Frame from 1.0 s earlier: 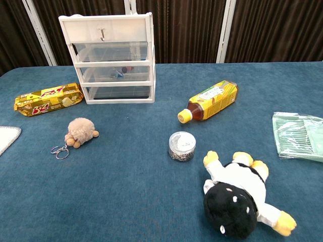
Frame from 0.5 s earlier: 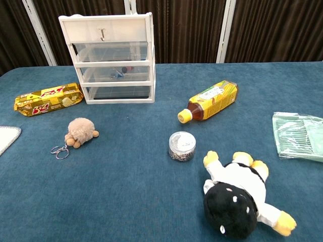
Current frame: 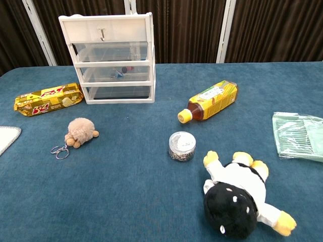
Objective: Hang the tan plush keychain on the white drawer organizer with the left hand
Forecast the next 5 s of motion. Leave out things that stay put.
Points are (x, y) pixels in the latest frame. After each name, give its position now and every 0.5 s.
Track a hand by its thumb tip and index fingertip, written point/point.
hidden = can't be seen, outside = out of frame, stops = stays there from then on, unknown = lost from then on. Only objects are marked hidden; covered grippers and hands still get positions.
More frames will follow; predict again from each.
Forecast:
tan plush keychain: (79, 134) (79, 134) (79, 134) (79, 134) (79, 134) (79, 134) (79, 134) (86, 124) (96, 99) (104, 74) (112, 66)
left robot hand: outside outside (27, 141)/(31, 127) (41, 148)/(45, 136) (49, 153)/(53, 142) (54, 155)/(57, 145) (56, 154)/(58, 146) (60, 126)/(62, 117) (77, 77)/(81, 68) (86, 53)/(91, 43) (95, 44)/(100, 34)

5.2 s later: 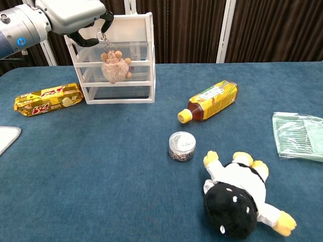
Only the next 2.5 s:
tan plush keychain: (115, 65) (116, 68) (116, 66) (110, 68) (108, 74) (108, 74)
left robot hand: (98, 41)/(103, 32) (101, 43)/(106, 35) (99, 42)/(104, 34) (96, 45)/(102, 34) (89, 51)/(101, 31) (87, 46)/(103, 16)

